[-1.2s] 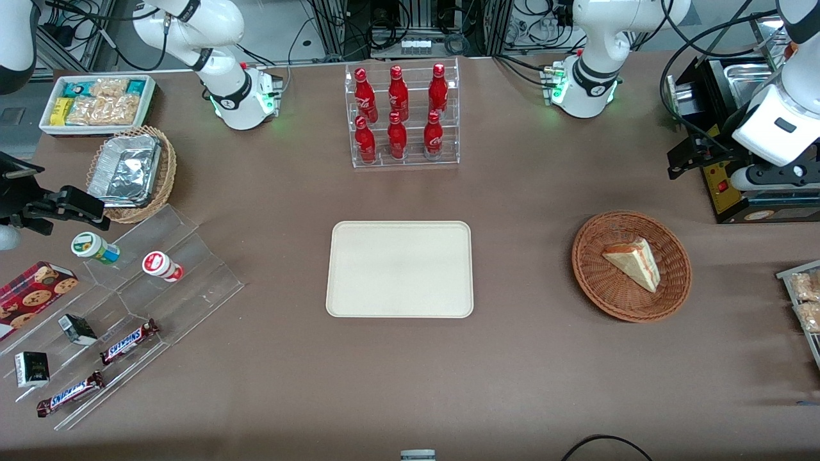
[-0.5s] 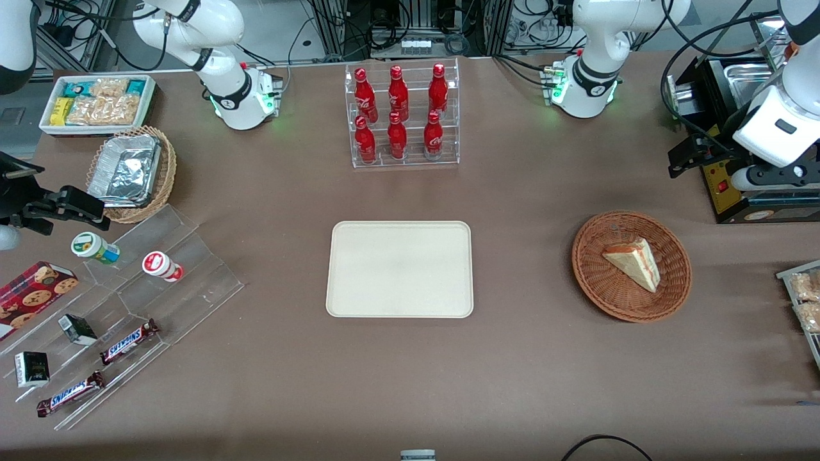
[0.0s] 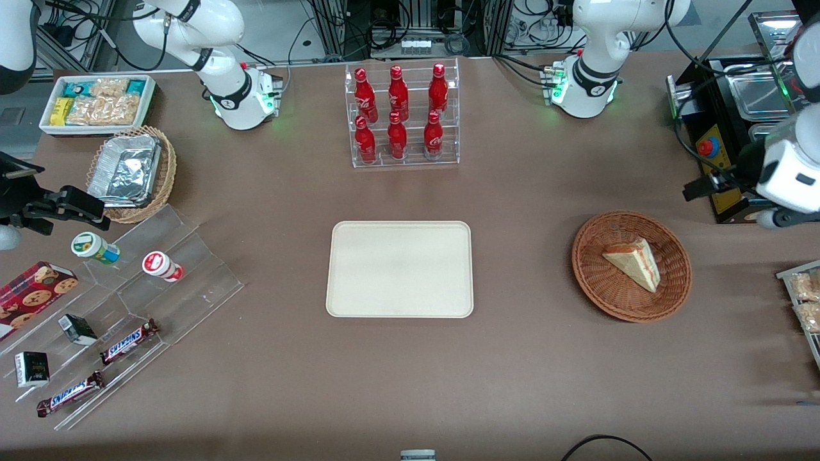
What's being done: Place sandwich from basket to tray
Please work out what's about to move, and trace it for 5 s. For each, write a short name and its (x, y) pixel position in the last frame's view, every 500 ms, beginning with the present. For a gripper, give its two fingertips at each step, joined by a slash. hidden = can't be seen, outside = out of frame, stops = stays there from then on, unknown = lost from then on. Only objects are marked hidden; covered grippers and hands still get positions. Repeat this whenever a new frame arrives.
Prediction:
triangular sandwich: (634, 262) (634, 262) (634, 262) (634, 262) (634, 262) (632, 259) (623, 255) (574, 253) (497, 257) (448, 262) (432, 260)
gripper: (687, 195)/(733, 181) (675, 233)/(711, 210) (654, 256)/(678, 228) (640, 270)/(660, 244) (632, 271)/(650, 245) (629, 266)/(641, 250) (628, 255)/(639, 246) (570, 247)/(583, 241) (491, 249)/(501, 247) (448, 243)/(458, 243) (433, 244)/(444, 245)

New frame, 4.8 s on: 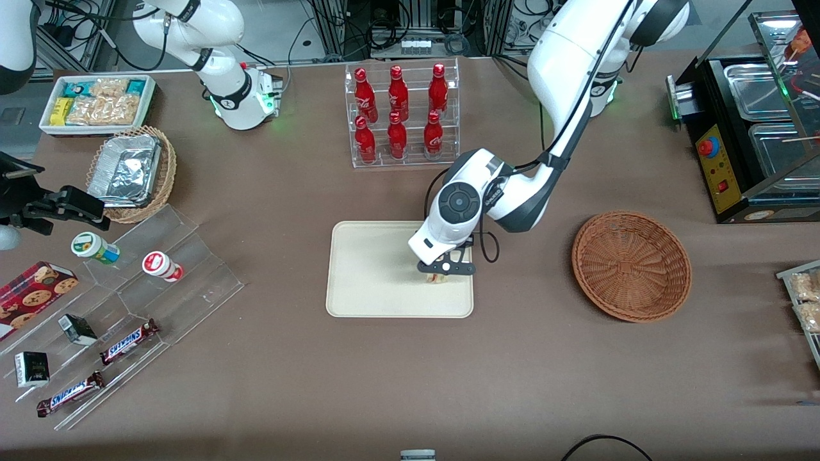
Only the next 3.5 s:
gripper: (436, 247)/(447, 247) (434, 244)/(446, 245) (434, 251)/(448, 252) (434, 255)/(456, 255) (448, 259)/(485, 256) (548, 252)/(591, 243) (646, 239)/(693, 229) (662, 195)/(713, 186)

